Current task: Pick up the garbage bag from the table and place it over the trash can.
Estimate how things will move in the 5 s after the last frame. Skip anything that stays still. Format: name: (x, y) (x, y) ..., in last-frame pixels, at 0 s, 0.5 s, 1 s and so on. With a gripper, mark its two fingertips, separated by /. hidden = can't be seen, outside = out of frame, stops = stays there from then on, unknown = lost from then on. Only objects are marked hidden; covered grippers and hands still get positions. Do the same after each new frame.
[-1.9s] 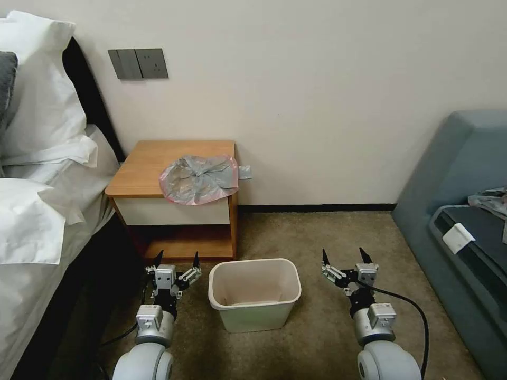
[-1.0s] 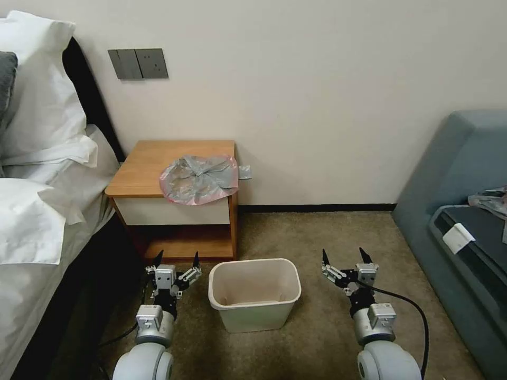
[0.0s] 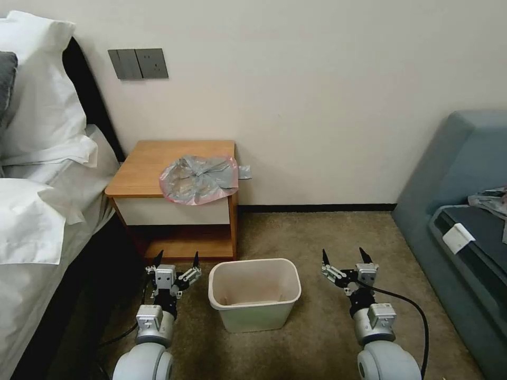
robot's left gripper: (163, 250)/(199, 251) (156, 244)/(195, 244) (142, 237)/(189, 237) (138, 236)/(185, 235) (144, 238)/(189, 237) (139, 244)/(184, 242) (131, 245)/(177, 242) stops
robot's right gripper: (360, 249)/(324, 251) (363, 247)/(326, 248) (380, 235)/(336, 236) (371, 238)/(332, 236) (349, 220)/(318, 216) (312, 199)/(291, 190) (268, 186)/(258, 169) (255, 182)/(250, 162) (244, 178)/(241, 162) (241, 172)/(240, 167) (246, 178)/(246, 178)

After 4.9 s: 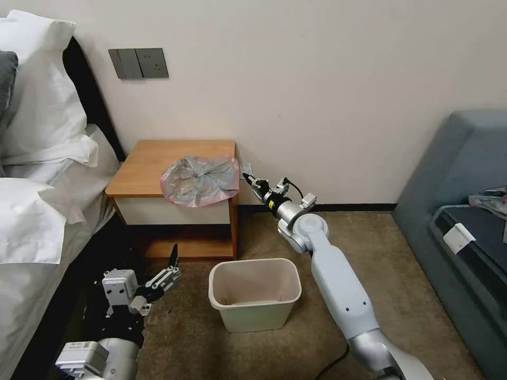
gray garbage bag with pink rim: (202, 181) (206, 217) (215, 264) (222, 292) (225, 291) (227, 290) (227, 290) (229, 289) (232, 287) (236, 286) (241, 282)
robot's left gripper: (130, 246)/(177, 243) (139, 243)/(185, 241) (146, 236)/(192, 236) (148, 237)/(193, 238) (155, 244)/(198, 245) (164, 269)/(201, 270) (180, 285)/(207, 284) (183, 287)/(209, 286) (191, 283)/(215, 283) (196, 281)/(219, 280) (203, 280)/(221, 279)
robot's right gripper: (244, 176)/(244, 175) (251, 207)/(251, 207) (254, 268)/(254, 268) (269, 275)/(264, 270) (301, 274)/(285, 261) (307, 275)/(289, 259) (309, 276)/(292, 260) (304, 277)/(286, 261) (304, 279)/(286, 264) (306, 282)/(288, 267) (310, 287)/(291, 271)

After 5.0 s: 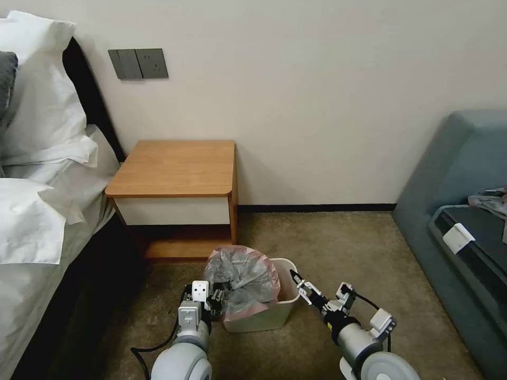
gray garbage bag with pink rim: (241, 282) (241, 281) (240, 279) (237, 279) (236, 278) (234, 277) (233, 276) (230, 276) (230, 276) (233, 272) (235, 268)
cream plastic trash can: (254, 294) (255, 294) (255, 293) (253, 286) (252, 284) (251, 281) (251, 279) (249, 275) stops
robot's left gripper: (203, 280)/(221, 279) (206, 280)/(219, 279) (214, 276)/(216, 276) (210, 271)/(212, 271) (207, 267)/(209, 266) (207, 264)/(208, 264) (207, 264)/(209, 264) (205, 266)/(206, 266) stops
robot's right gripper: (310, 287)/(291, 271) (310, 284)/(291, 269) (301, 273)/(281, 259) (276, 277)/(249, 271) (276, 269)/(247, 267) (273, 265)/(244, 264) (268, 260)/(240, 260) (257, 260)/(241, 261) (249, 256)/(248, 256) (261, 235)/(260, 235) (272, 227)/(272, 227)

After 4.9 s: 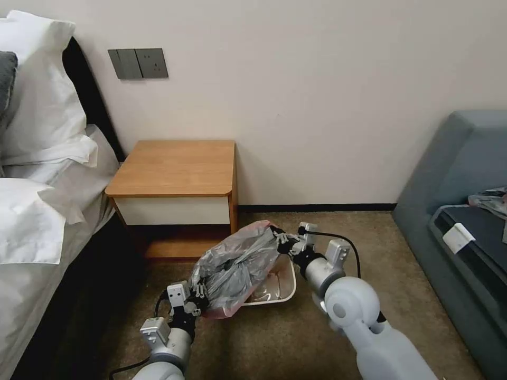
gray garbage bag with pink rim: (235, 268) (235, 267) (234, 266) (232, 263) (231, 258) (233, 256) (234, 256) (235, 255) (234, 253) (230, 251) (225, 251)
cream plastic trash can: (246, 277) (243, 274) (240, 270) (237, 266) (235, 260) (235, 257) (236, 256) (237, 254) (236, 252) (232, 250) (229, 247)
robot's left gripper: (202, 269)/(204, 269) (200, 266)/(201, 265) (198, 264)/(199, 263) (194, 262)/(196, 262) (190, 252)/(192, 252) (190, 247)/(192, 247) (190, 245)/(192, 245) (192, 244)/(194, 244) (192, 245)/(194, 244) (189, 247)/(190, 246) (187, 245)/(188, 244)
robot's right gripper: (270, 228)/(270, 228) (279, 229)/(279, 229) (282, 237)/(282, 237) (291, 229)/(285, 227) (290, 251)/(270, 239) (276, 273)/(251, 253) (270, 271)/(251, 253) (263, 266)/(256, 259) (259, 265)/(259, 265) (251, 262)/(251, 262) (248, 260)/(248, 260)

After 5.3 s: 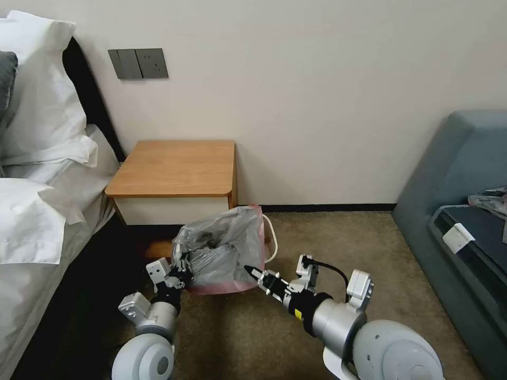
gray garbage bag with pink rim: (222, 252) (226, 248) (229, 245) (228, 245) (230, 248) (232, 249) (235, 250) (238, 249) (241, 245) (243, 245) (239, 242)
cream plastic trash can: (227, 246) (226, 245) (226, 244) (226, 244) (228, 247) (231, 249) (235, 250) (238, 251) (242, 250) (244, 248) (239, 243)
robot's left gripper: (186, 246)/(188, 246) (186, 246)/(187, 245) (186, 246)/(188, 245) (184, 245)/(186, 244) (186, 247)/(187, 247) (188, 247)/(189, 246) (195, 250)/(196, 249) (197, 252)/(198, 251) (198, 251)/(199, 250) (200, 248)/(201, 247) (197, 243)/(198, 242)
robot's right gripper: (246, 270)/(246, 270) (266, 269)/(266, 269) (279, 257)/(279, 257) (301, 250)/(284, 249) (292, 223)/(268, 232) (276, 219)/(256, 228) (271, 217)/(263, 221) (274, 214)/(274, 214) (288, 207)/(288, 207) (291, 215)/(291, 215) (288, 219)/(287, 219)

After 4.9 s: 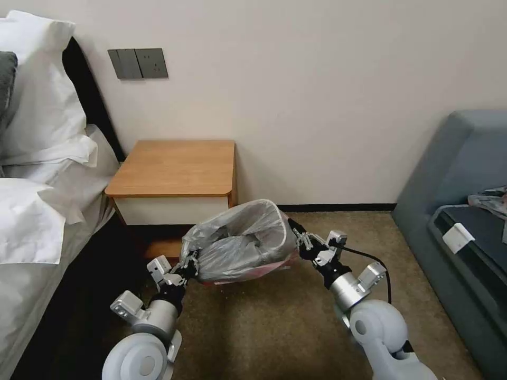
gray garbage bag with pink rim: (239, 242) (240, 241) (240, 241) (236, 242) (236, 254) (238, 253) (240, 254) (241, 253) (241, 252) (243, 252) (245, 253)
cream plastic trash can: (239, 243) (240, 241) (239, 241) (234, 242) (236, 254) (238, 253) (240, 254) (241, 253) (241, 252) (243, 252) (245, 253)
robot's left gripper: (196, 244)/(198, 243) (197, 241)/(198, 240) (198, 242)/(199, 241) (192, 241)/(193, 241) (196, 239)/(198, 239) (198, 231)/(200, 231) (199, 230)/(200, 230) (201, 229)/(202, 229) (200, 224)/(202, 224) (203, 223)/(205, 223) (206, 224)/(208, 224)
robot's right gripper: (289, 221)/(289, 221) (290, 221)/(290, 221) (298, 219)/(298, 219) (321, 206)/(305, 209) (256, 223)/(239, 245) (232, 247)/(230, 251) (225, 250)/(225, 250) (222, 247)/(222, 247) (231, 244)/(231, 244) (235, 247)/(235, 247) (236, 243)/(236, 243)

